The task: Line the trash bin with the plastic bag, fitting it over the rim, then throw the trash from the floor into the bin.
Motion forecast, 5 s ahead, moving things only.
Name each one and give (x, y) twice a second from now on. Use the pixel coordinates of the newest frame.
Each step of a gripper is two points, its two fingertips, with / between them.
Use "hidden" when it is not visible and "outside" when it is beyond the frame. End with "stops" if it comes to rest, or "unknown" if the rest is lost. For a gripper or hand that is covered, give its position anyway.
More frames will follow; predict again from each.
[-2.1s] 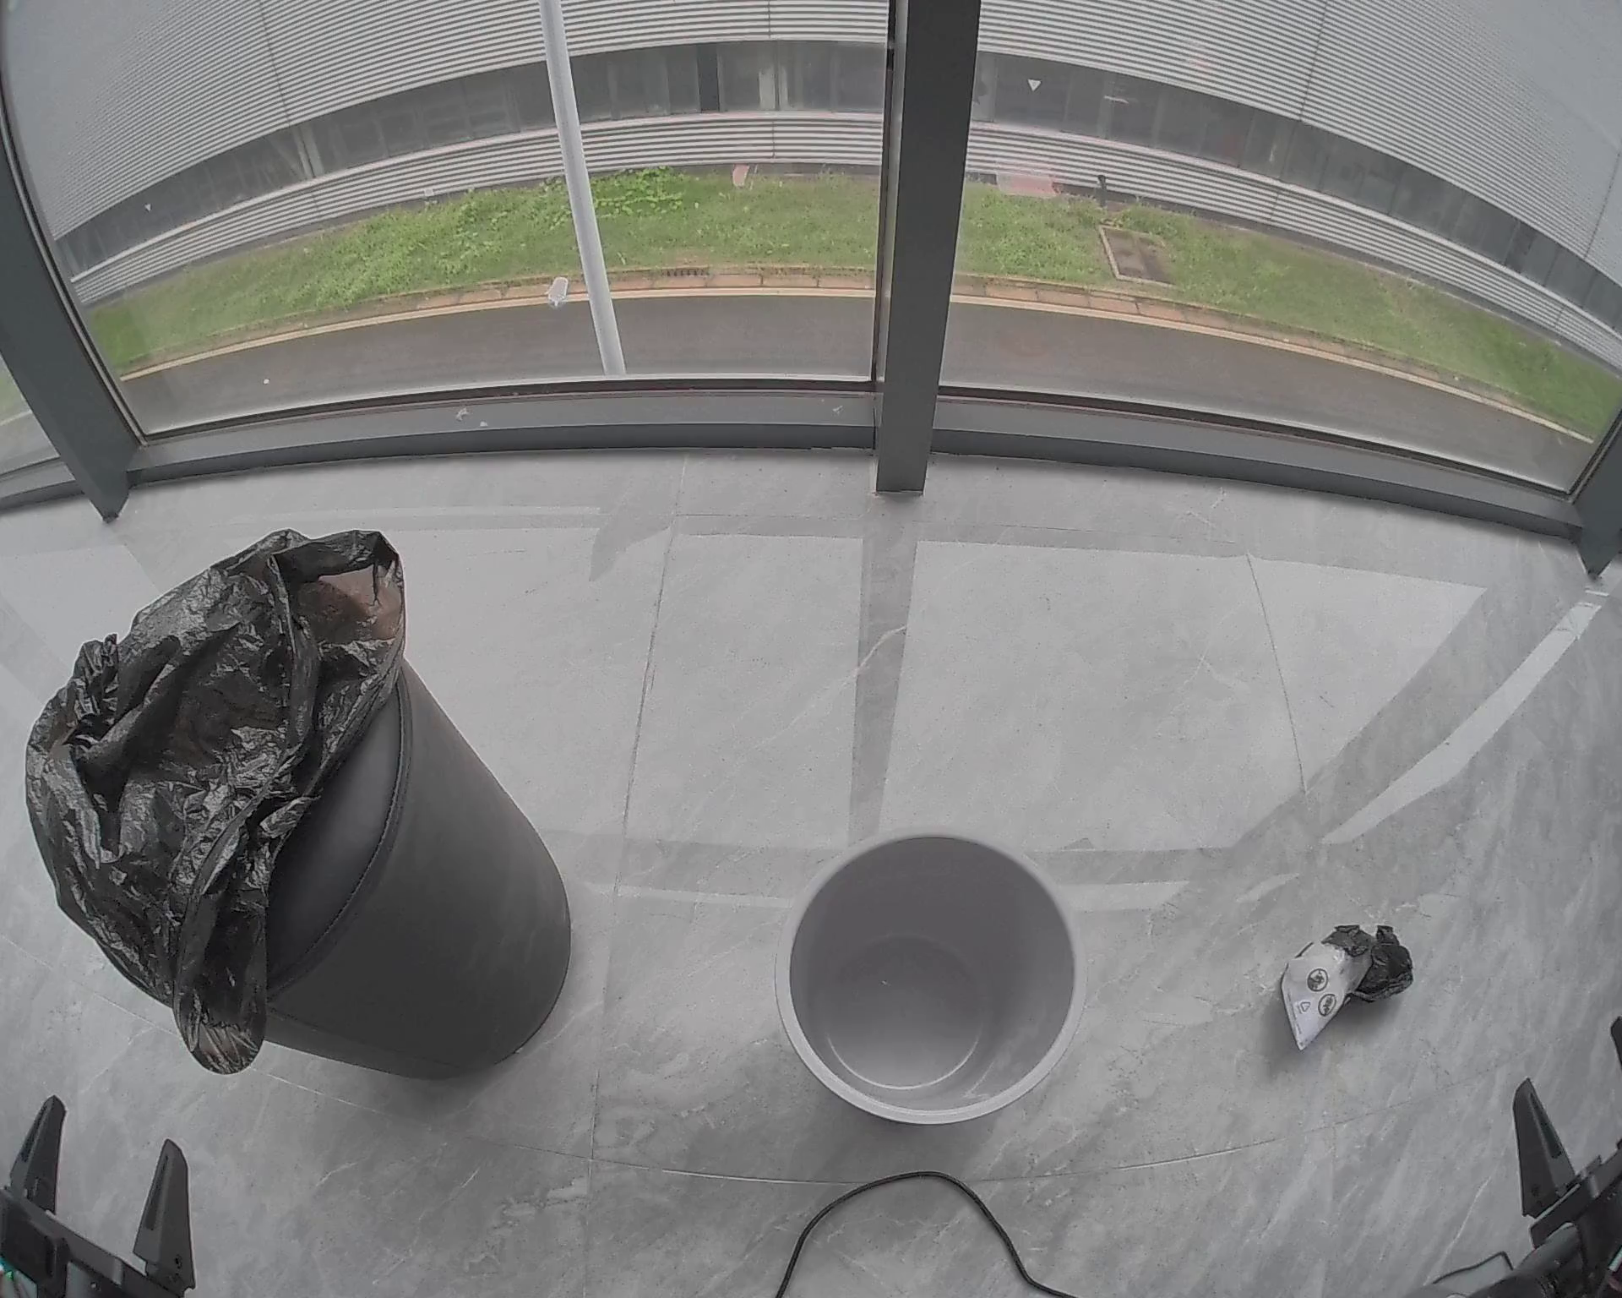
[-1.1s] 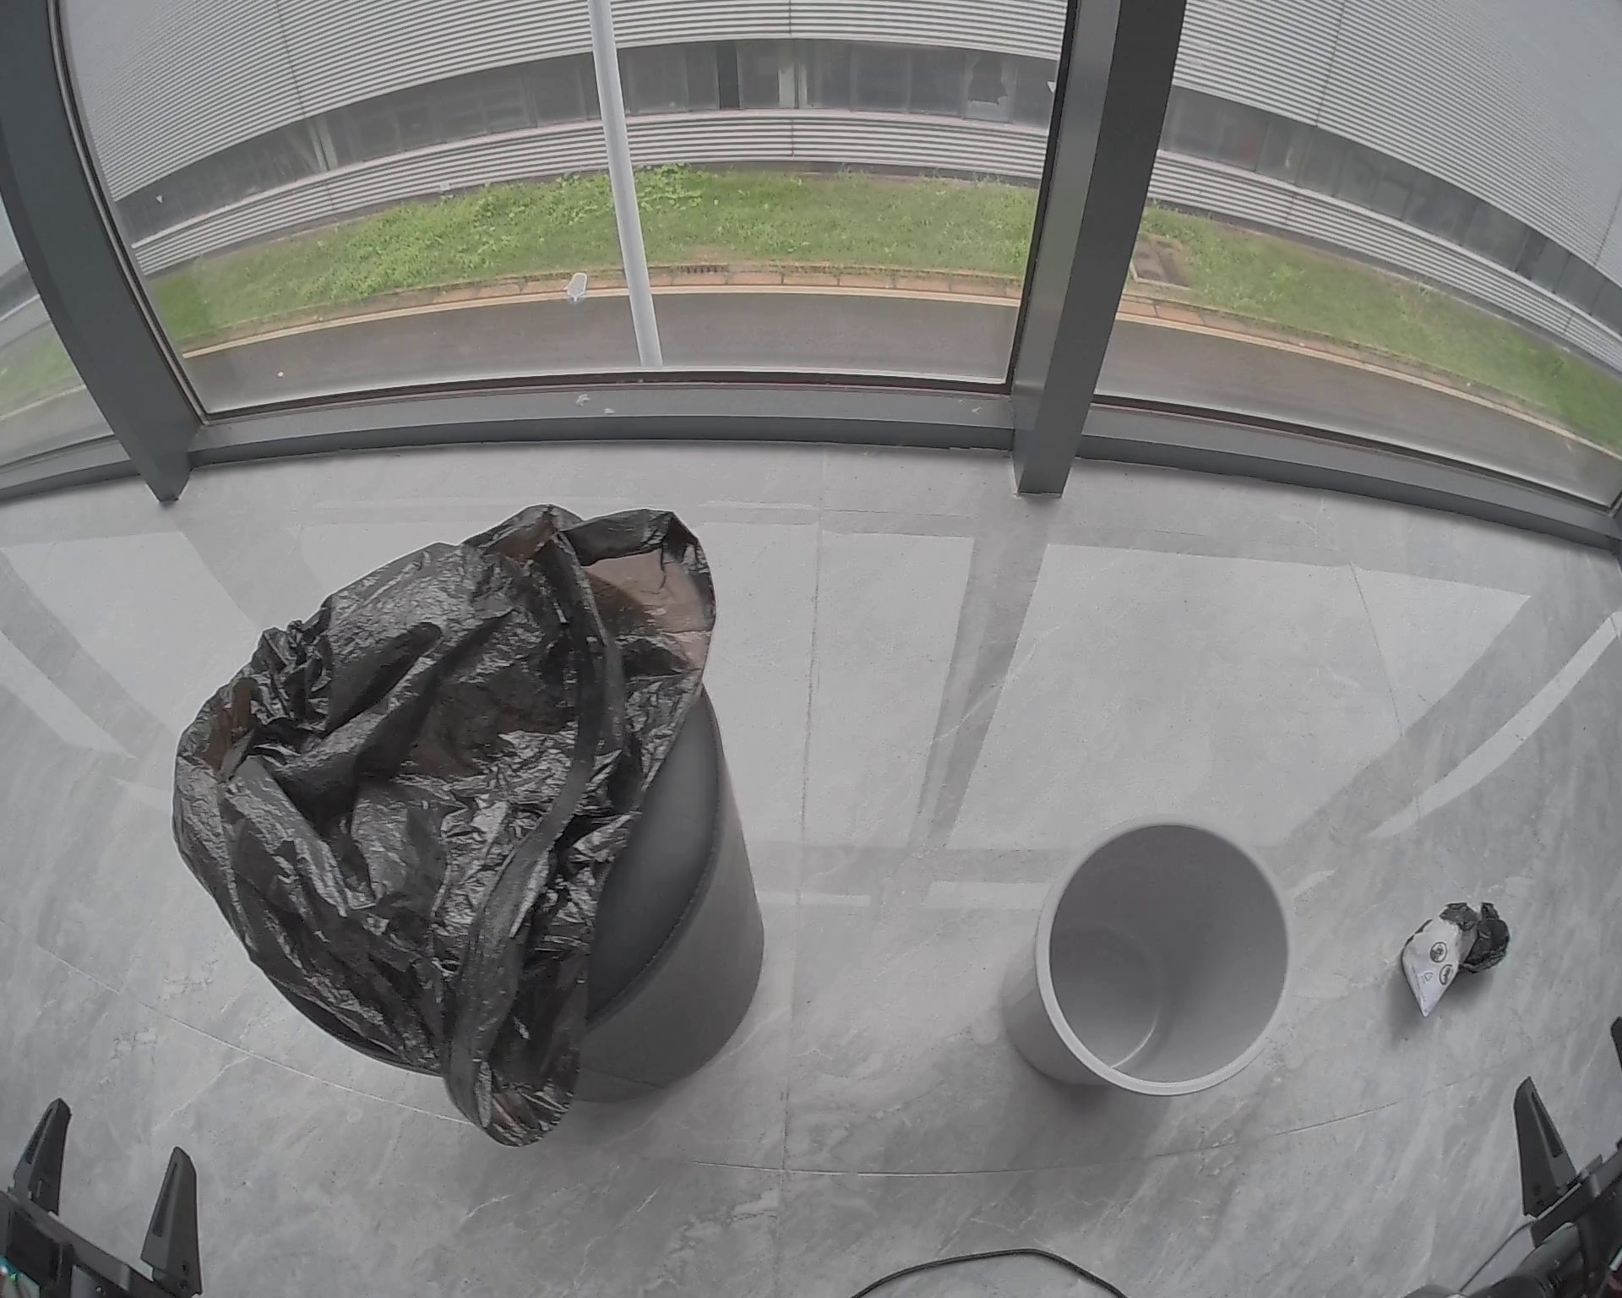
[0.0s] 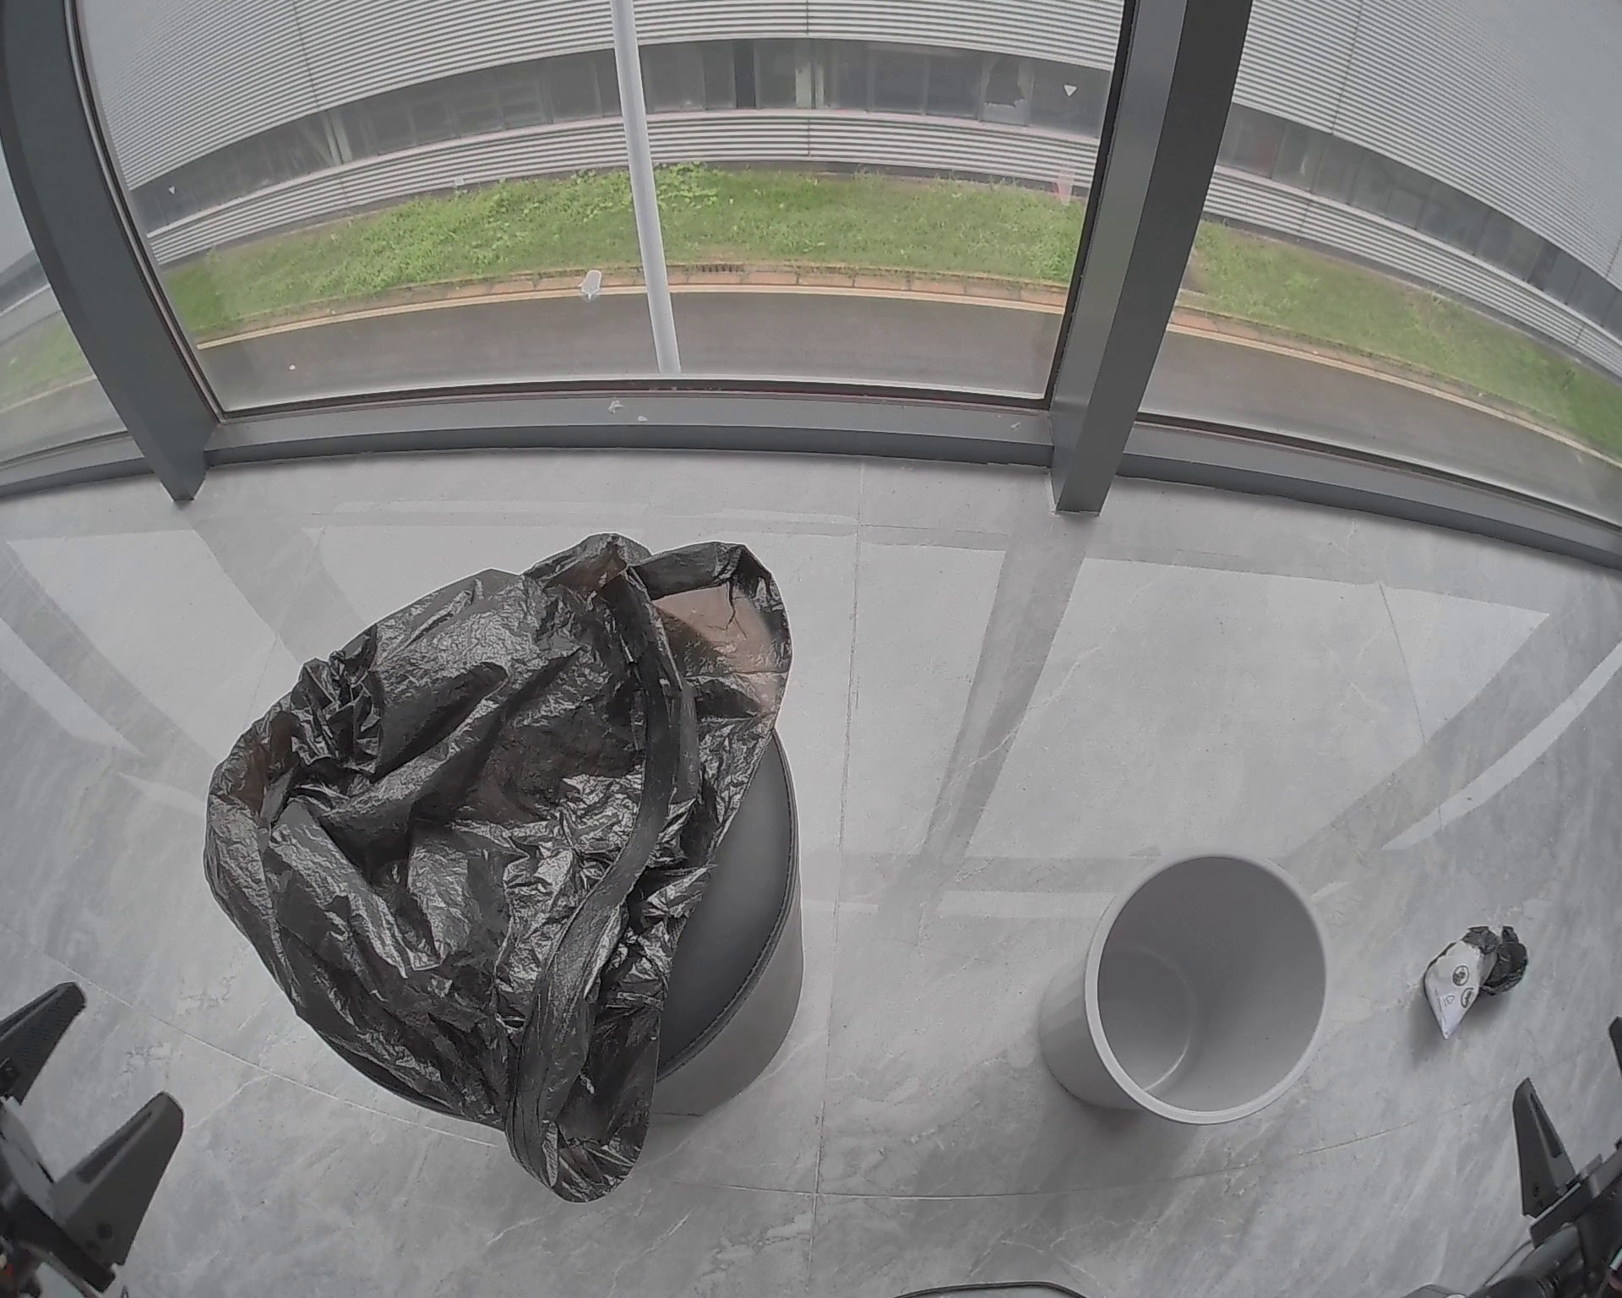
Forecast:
black plastic bag: (499, 826) (499, 826) (499, 826) (499, 826) (500, 825) (504, 823) (511, 820) (517, 816) (530, 742) (519, 708) (490, 718)
robot's left gripper: (80, 994)/(167, 1105) (342, 1226)/(395, 1261) (433, 1237)/outside (471, 1127)/(609, 1200) (517, 1104)/(665, 1177) (515, 1082)/(668, 1146) (510, 1049)/(658, 1110) (565, 1054)/(571, 1056) (534, 873)/(540, 876) (310, 715)/(316, 722) (229, 654)/(234, 661)
robot's right gripper: (1537, 1080)/outside (1534, 1080)/(1619, 1023) (1528, 1081)/(1615, 1025) (1532, 1076)/(1618, 1025) (1532, 1076)/(1619, 1025) (1532, 1075)/(1619, 1025) (1533, 1075)/(1620, 1024) (1533, 1075)/(1620, 1024) (1533, 1078)/(1620, 1023) (1517, 1090)/(1606, 1027) (1568, 914)/outside

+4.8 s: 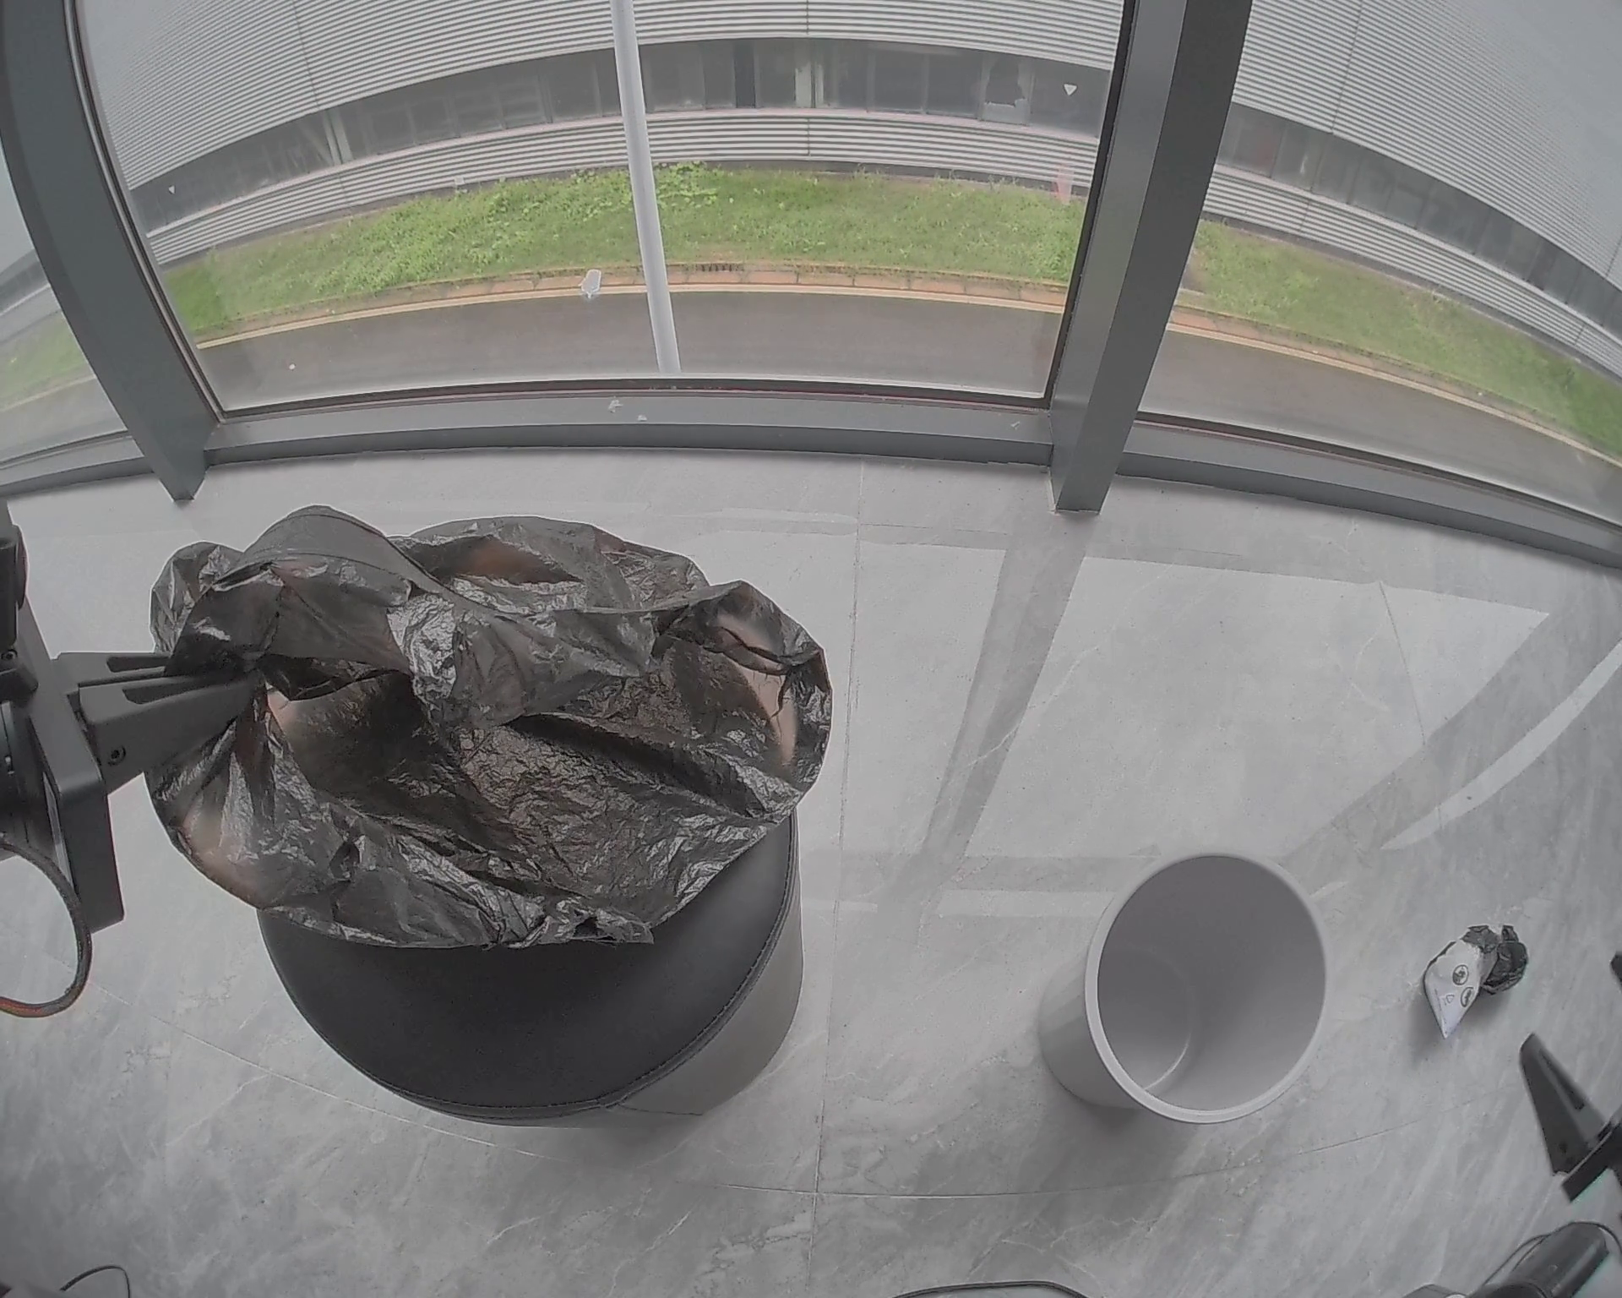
black plastic bag: (492, 725) (487, 707) (491, 670) (504, 630) (569, 654) (752, 640) (935, 627) (1070, 745) (1100, 851) (1088, 895) (1068, 886)
robot's left gripper: (237, 669)/(243, 676) (233, 616)/(239, 623) (257, 495)/(264, 501) (309, 439)/(316, 444) (333, 476)/(339, 482) (388, 465)/(396, 470) (631, 328)/(638, 328) (796, 475)/(804, 477) (807, 728)/(814, 730) (813, 807)/(819, 807) (778, 815)/(783, 813)
robot's right gripper: (1542, 1036)/outside (1477, 676)/(1548, 610) (981, 542)/(1094, 467) (717, 672)/(817, 567) (774, 643)/(805, 611) (846, 560)/(851, 555) (1134, 488)/(1138, 484) (1324, 780)/(1326, 773) (1380, 792)/(1381, 784) (1335, 840)/(1336, 833) (1299, 834)/(1300, 828)

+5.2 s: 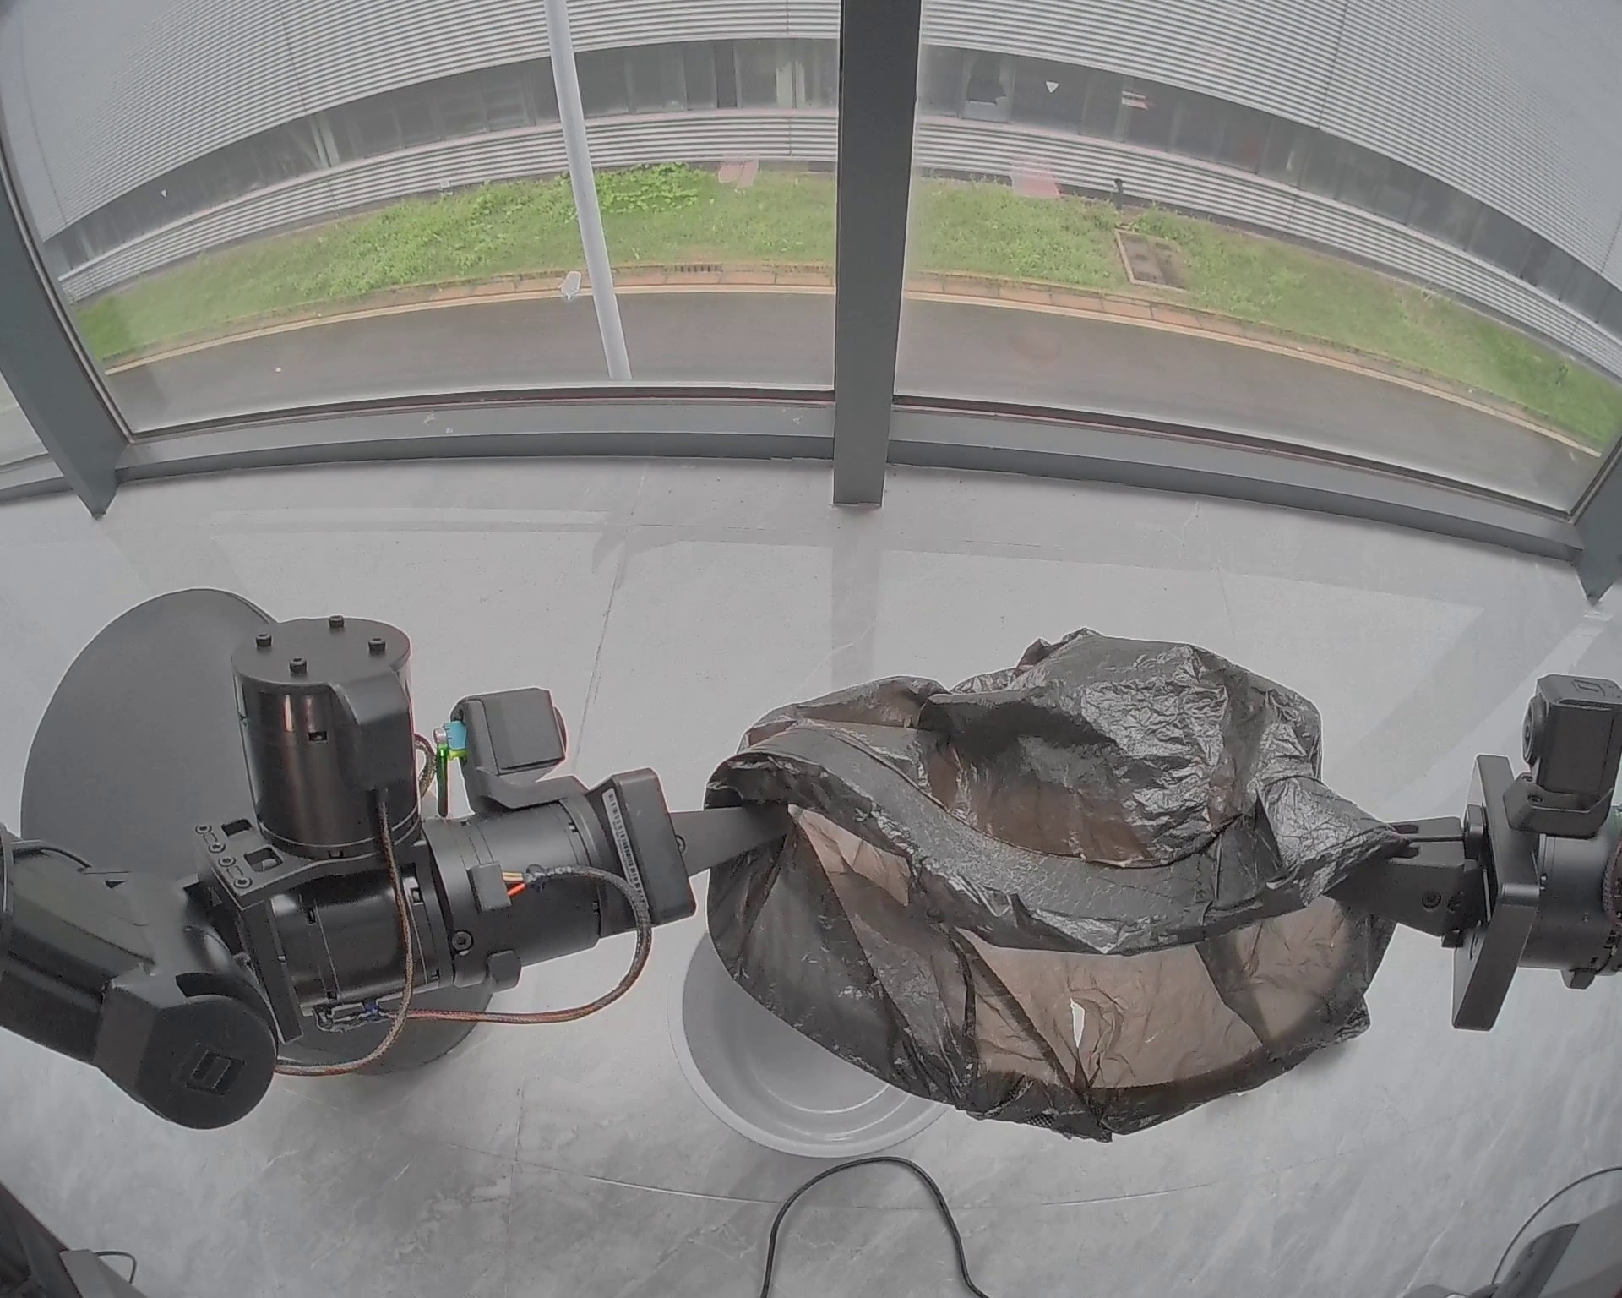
black plastic bag: (1059, 877) (1059, 908) (1051, 937) (1042, 954) (1034, 937) (1042, 996) (1045, 1093) (987, 1105) (958, 1056) (963, 1053) (928, 1062)
robot's left gripper: (782, 819)/(787, 817) (767, 805)/(772, 803) (768, 860)/(774, 859) (751, 869)/(756, 866) (764, 845)/(769, 842) (807, 945)/(812, 943) (821, 1045)/(827, 1042) (774, 1101)/(779, 1098) (801, 1065)/(805, 1062) (801, 1069)/(804, 1065) (767, 1080)/(771, 1077)
robot's right gripper: (1294, 843)/(1296, 837) (1289, 864)/(1291, 858) (1273, 884)/(1276, 878) (1265, 936)/(1268, 930) (1256, 918)/(1259, 912) (1254, 944)/(1257, 938) (1254, 1082)/(1255, 1077) (1129, 1042)/(1132, 1038) (1101, 980)/(1104, 978) (1086, 952)/(1089, 950) (1059, 970)/(1062, 968)

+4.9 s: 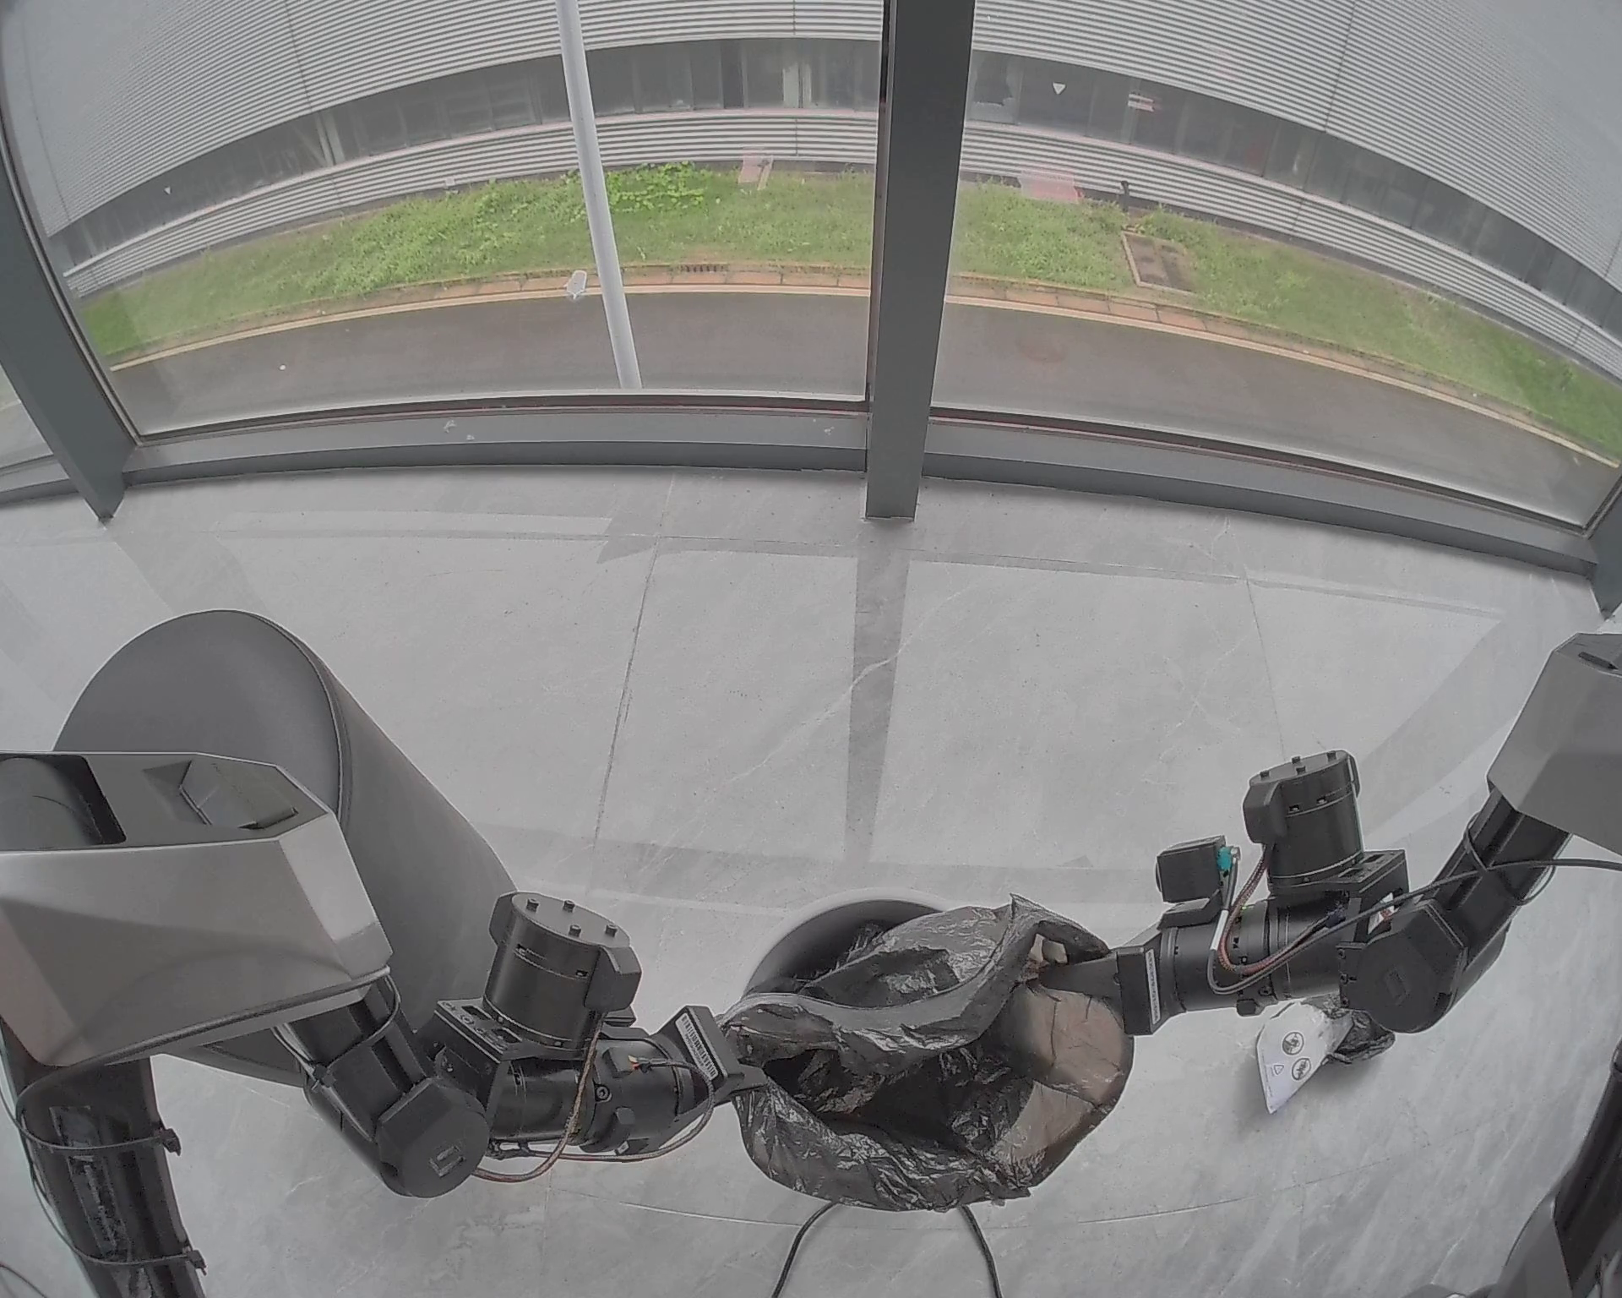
black plastic bag: (928, 1060) (928, 1070) (897, 1085) (892, 1085) (882, 1062) (876, 1055) (869, 1047) (877, 1042) (874, 1042) (874, 1045) (874, 1010)
robot's left gripper: (762, 1081)/(766, 1077) (752, 1098)/(756, 1095) (725, 1131)/(730, 1128) (696, 1106)/(701, 1104) (719, 1040)/(724, 1038) (706, 984)/(710, 982) (726, 941)/(730, 939) (681, 938)/(772, 900) (650, 928)/(753, 888) (619, 994)/(723, 950) (710, 956)/(807, 878)
robot's right gripper: (1046, 967)/(1049, 965) (1071, 989)/(1074, 986) (1029, 1003)/(1032, 1000) (1027, 1015)/(1031, 1011) (1006, 950)/(1083, 899) (962, 925)/(1039, 861) (976, 917)/(1053, 847) (990, 939)/(1068, 866) (999, 946)/(1077, 869) (1024, 954)/(1104, 871) (1048, 959)/(1127, 872)

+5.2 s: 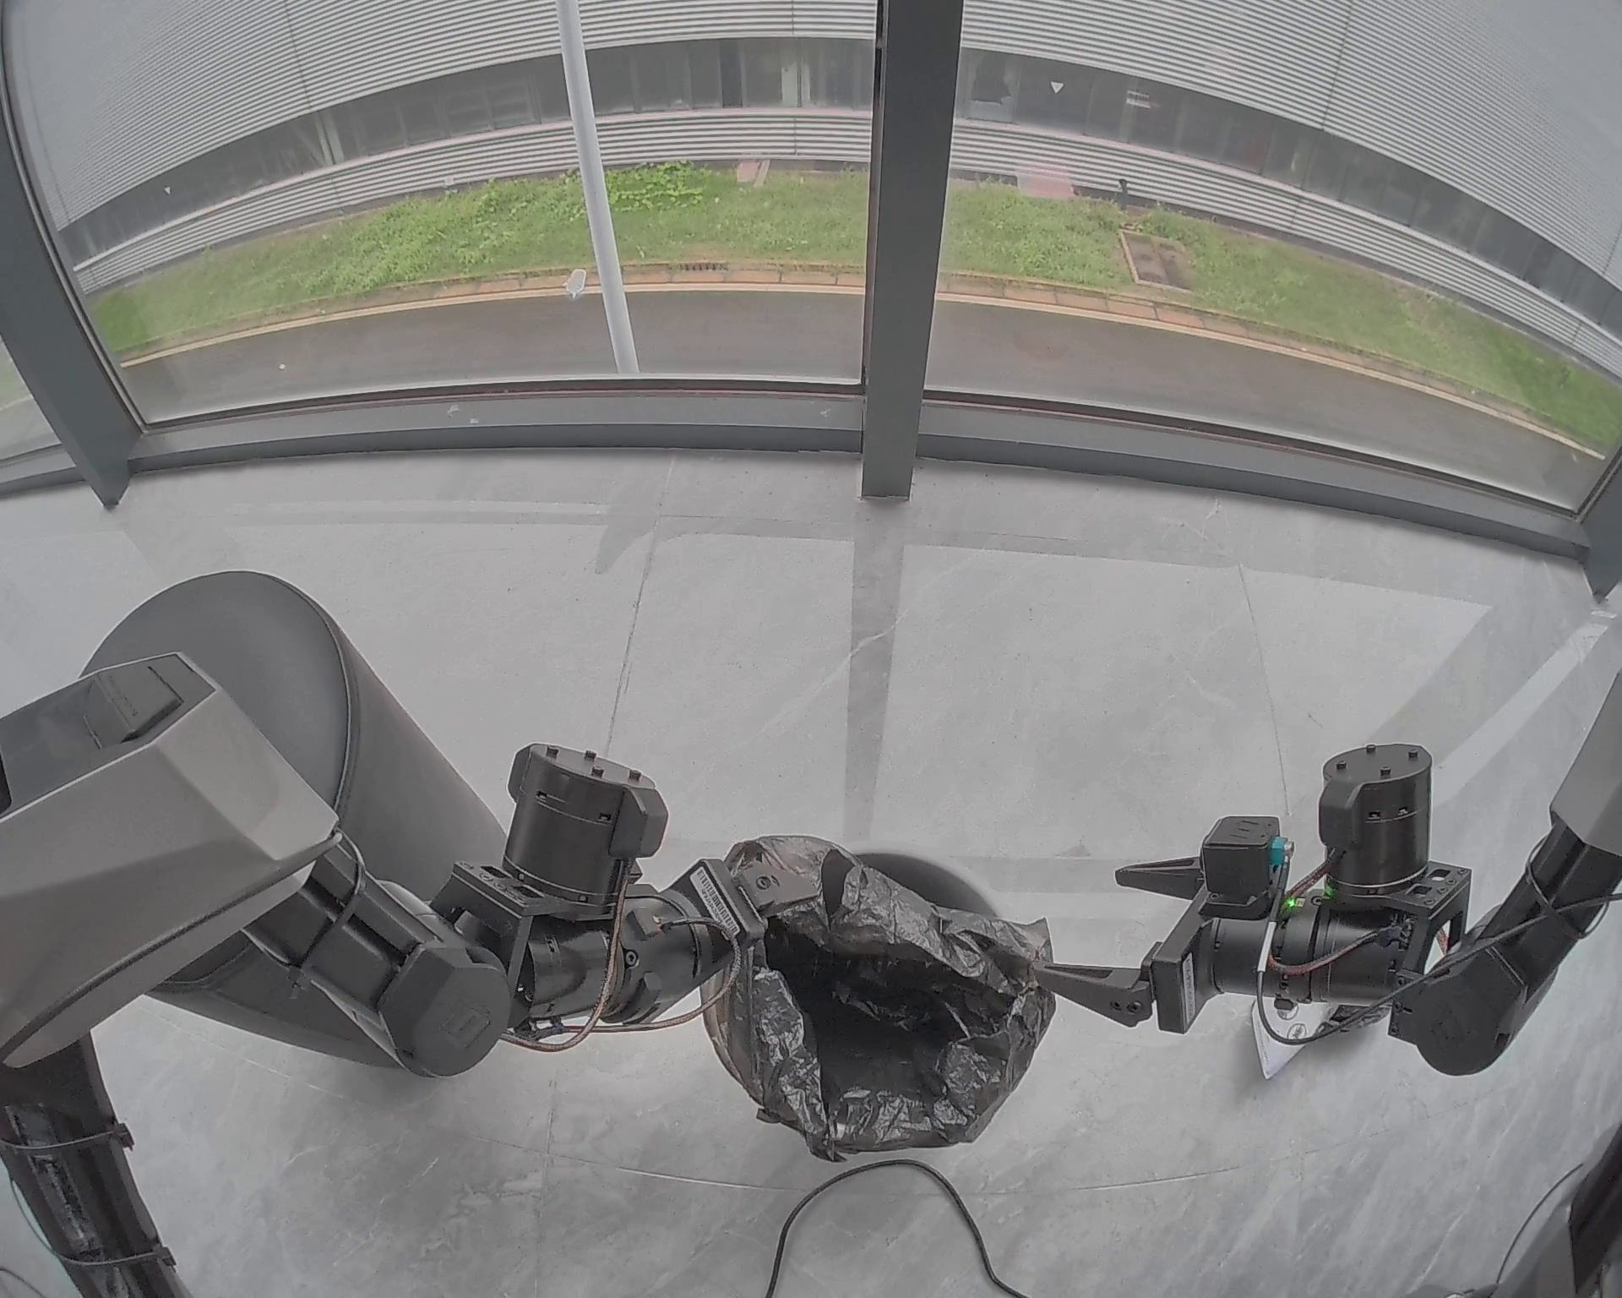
black plastic bag: (874, 996) (869, 928) (869, 925) (868, 921) (867, 920) (866, 917) (864, 913) (861, 897) (863, 901) (862, 915) (862, 920)
robot's left gripper: (712, 969)/(812, 890) (715, 872)/(806, 785) (701, 832)/(790, 738) (677, 843)/(763, 749) (646, 838)/(729, 740) (629, 846)/(712, 747) (558, 829)/(634, 721) (568, 827)/(643, 718) (554, 821)/(626, 710) (544, 826)/(615, 714) (541, 840)/(613, 730)
robot's right gripper: (1044, 958)/(1123, 870) (970, 904)/(1043, 808) (920, 862)/(992, 774) (906, 831)/(980, 748) (896, 842)/(969, 757) (883, 867)/(954, 779) (893, 780)/(896, 776) (889, 751)/(893, 747) (902, 697)/(905, 693) (870, 785)/(887, 766) (884, 782)/(962, 701)

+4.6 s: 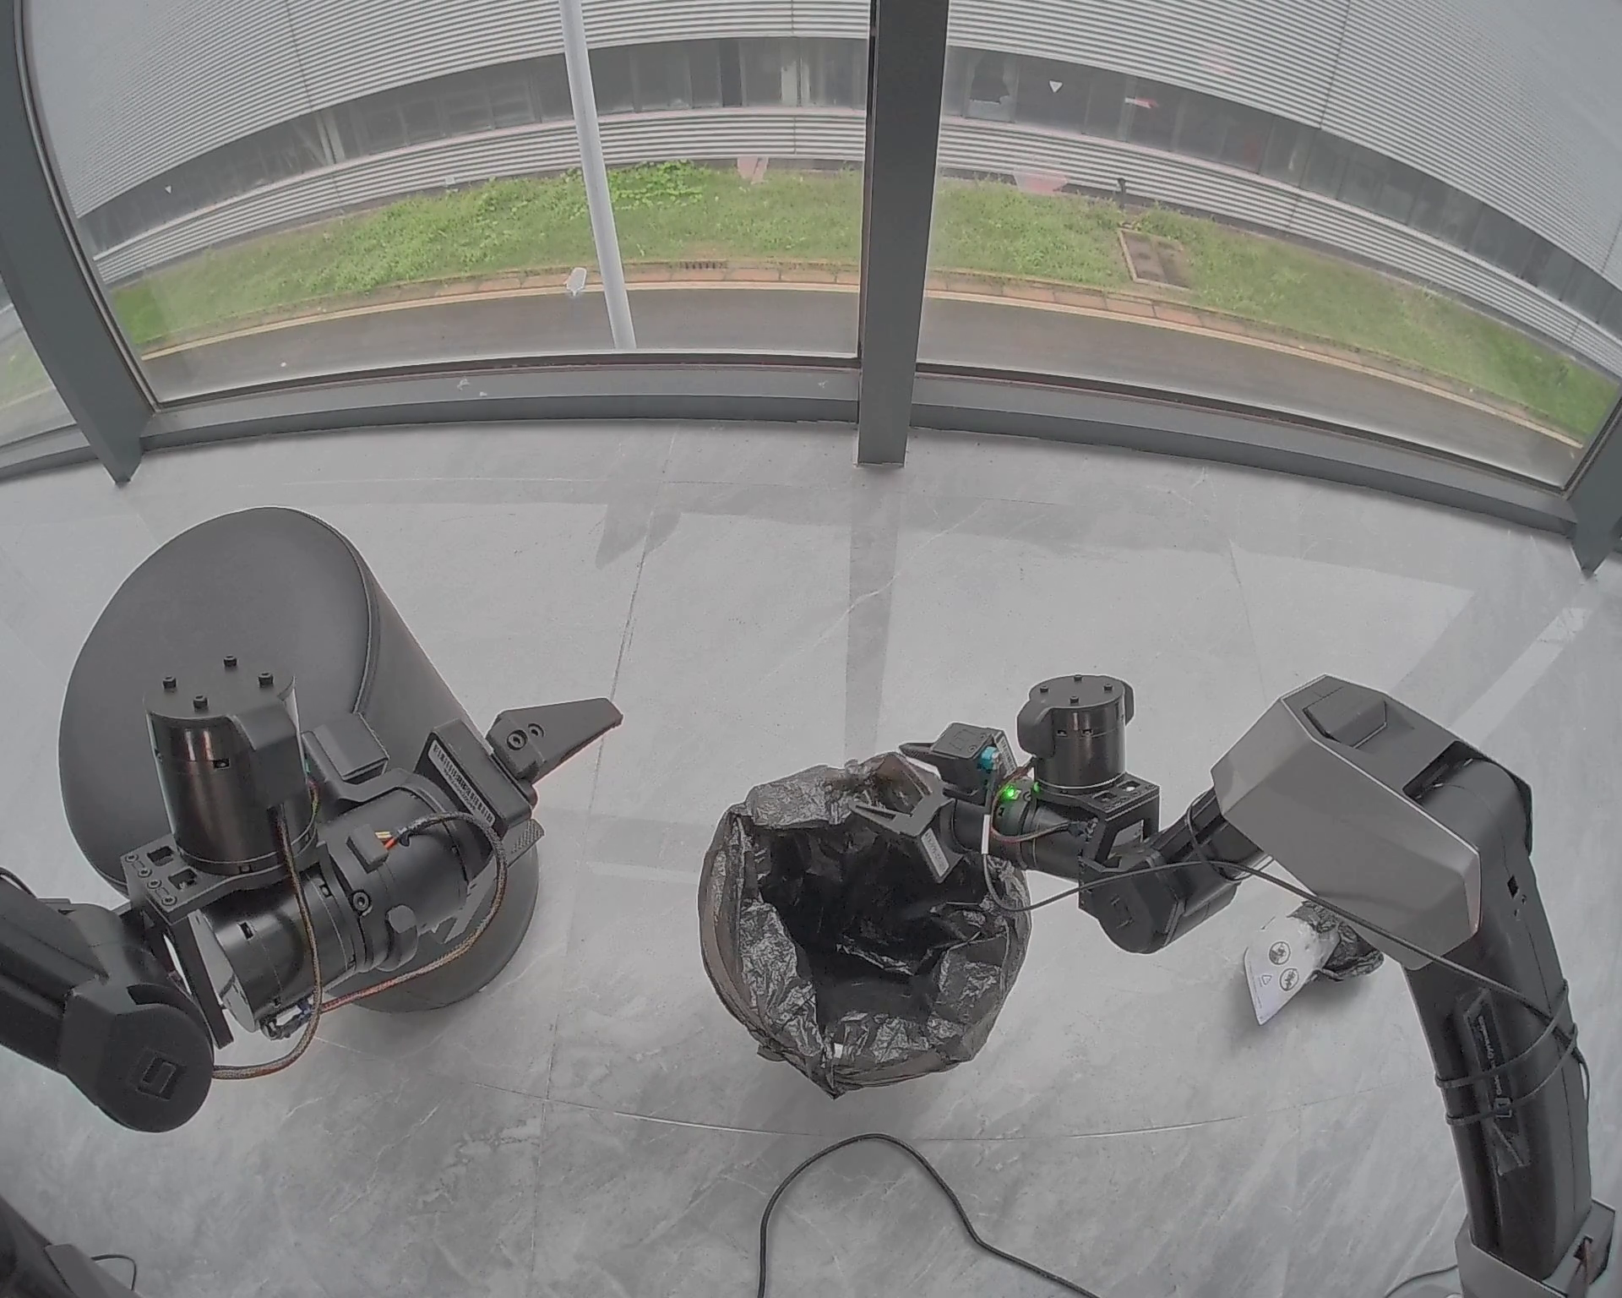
black plastic bag: (862, 920) (862, 920) (862, 920) (863, 920) (864, 912) (861, 871) (859, 829) stops
robot's left gripper: (543, 826)/(614, 713) (542, 843)/(614, 733) (546, 856)/(619, 749) (552, 869)/(627, 765) (570, 846)/(629, 721) (573, 850)/(633, 725) (572, 879)/(637, 763) (572, 881)/(636, 768) (575, 884)/(641, 772) (556, 899)/(625, 791) (556, 904)/(624, 797)
robot's right gripper: (859, 794)/(904, 744) (899, 806)/(976, 723) (957, 856)/(1032, 776) (1008, 823)/(1083, 751) (959, 863)/(1035, 778) (926, 884)/(1000, 797) (891, 856)/(965, 772) (963, 857)/(1035, 771) (920, 851)/(993, 754) (872, 921)/(935, 824) (903, 943)/(965, 844)

